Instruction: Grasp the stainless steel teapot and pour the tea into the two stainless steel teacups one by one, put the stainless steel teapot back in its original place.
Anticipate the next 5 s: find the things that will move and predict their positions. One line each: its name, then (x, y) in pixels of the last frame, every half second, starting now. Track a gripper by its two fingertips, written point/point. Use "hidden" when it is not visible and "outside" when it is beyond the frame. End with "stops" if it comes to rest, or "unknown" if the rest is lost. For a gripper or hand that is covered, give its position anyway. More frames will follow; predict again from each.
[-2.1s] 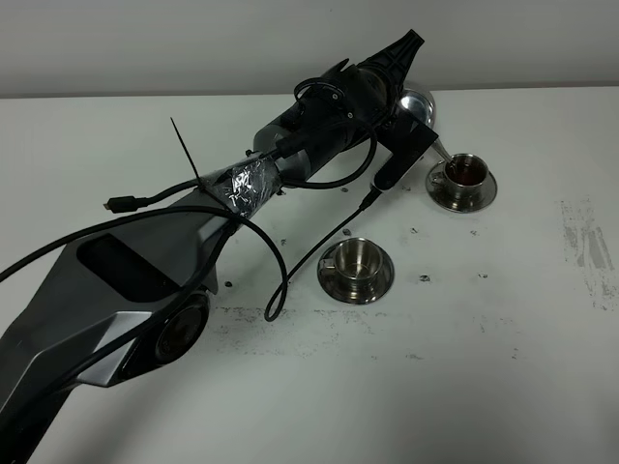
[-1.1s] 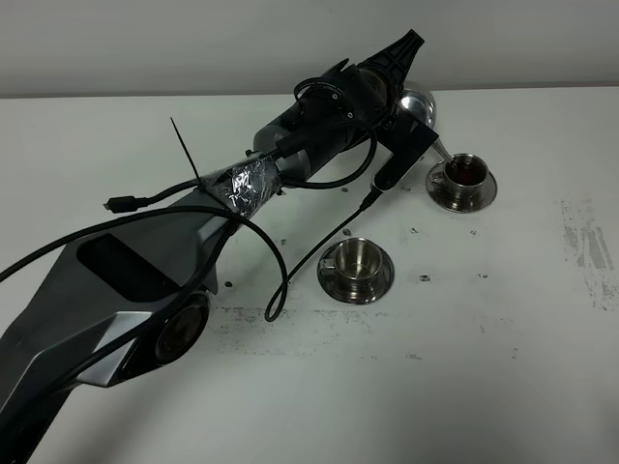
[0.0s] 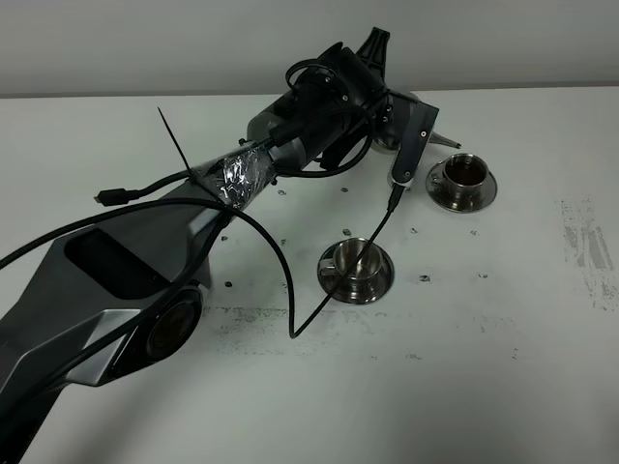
stainless steel teapot: (397, 122) (365, 119) (357, 131) (357, 149) (358, 153) (360, 122) (315, 153) (263, 223) (254, 244) (263, 232) (272, 217)
black robot gripper: (366, 109)/(361, 120) (328, 120)/(332, 131) (319, 142)/(327, 152) (319, 165)/(328, 174) (320, 170)/(329, 179) (320, 139)/(329, 148) (272, 169)/(282, 179) (221, 233)/(229, 243) (213, 245)/(218, 257) (223, 226)/(225, 239) (236, 206)/(235, 218)

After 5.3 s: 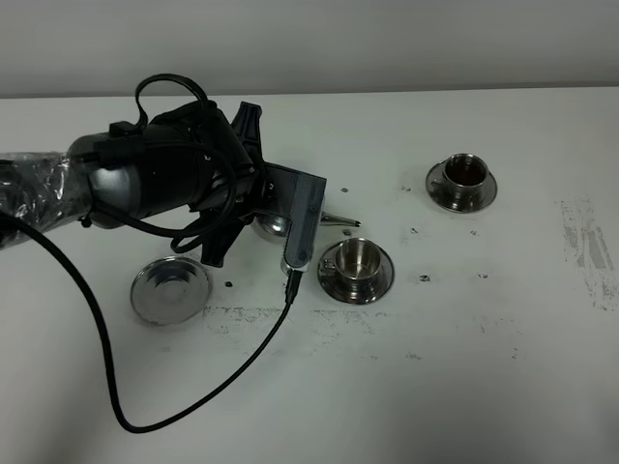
stainless steel teapot: (279, 208) (284, 214) (286, 202) (291, 194) (294, 189) (295, 188) (295, 187) (297, 186) stops
black robot gripper: (244, 192)/(241, 205) (252, 197)/(247, 208) (257, 182)/(250, 192) (268, 170)/(259, 180) (274, 165)/(265, 174) (278, 163)/(268, 171) (281, 161)/(271, 168) (284, 159)/(273, 166) (286, 158)/(276, 164) stops

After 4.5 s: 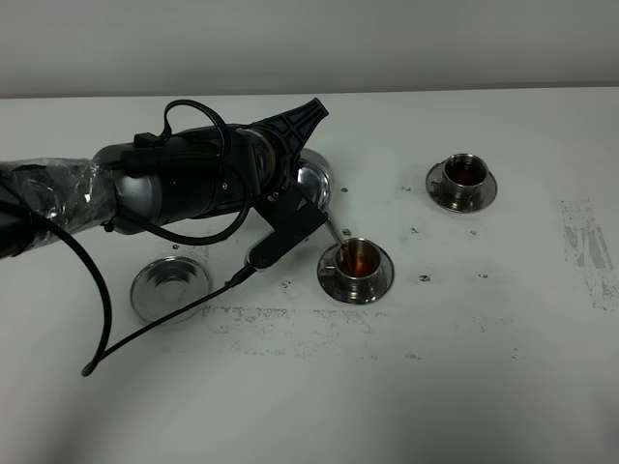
stainless steel teapot: (300, 184) (299, 183) (299, 182) (299, 182) (298, 181) (298, 181) (298, 181) (298, 181) (300, 180) (311, 173) (313, 116)
black robot gripper: (288, 157)/(278, 163) (288, 156)/(278, 163) (288, 156)/(278, 163) (288, 156)/(278, 162) (288, 155)/(278, 162) (288, 155)/(278, 161) (288, 155)/(278, 161) (288, 155)/(278, 161) (289, 154)/(279, 160) (294, 148)/(284, 157) (274, 111)/(276, 124)

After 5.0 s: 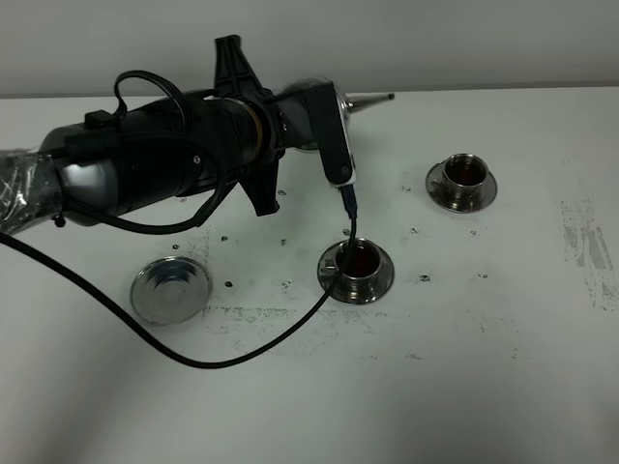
stainless steel teapot: (313, 116) (280, 172) (285, 215) (277, 214) (240, 195) (164, 231) (168, 248) (172, 266) (175, 277) stops
black robot gripper: (274, 111)/(276, 124) (244, 190)/(253, 198) (251, 236)/(260, 244) (242, 236)/(252, 244) (203, 220)/(213, 229) (129, 263)/(140, 269) (134, 279)/(146, 286) (140, 296)/(151, 303) (144, 307)/(156, 314) stops

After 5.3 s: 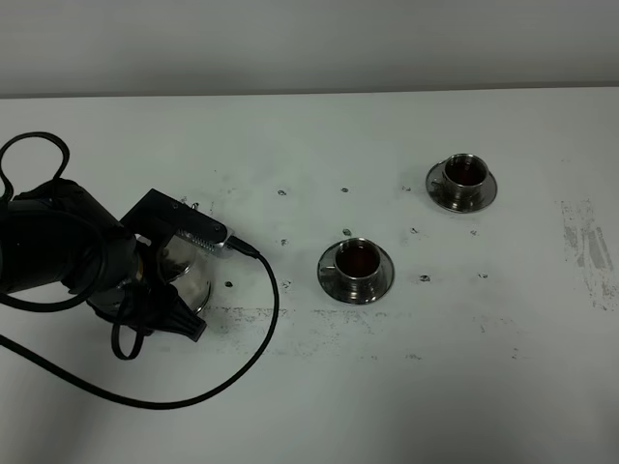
black robot gripper: (133, 301)/(164, 318) (112, 297)/(175, 325) (87, 298)/(155, 322) outside outside outside outside outside outside outside outside

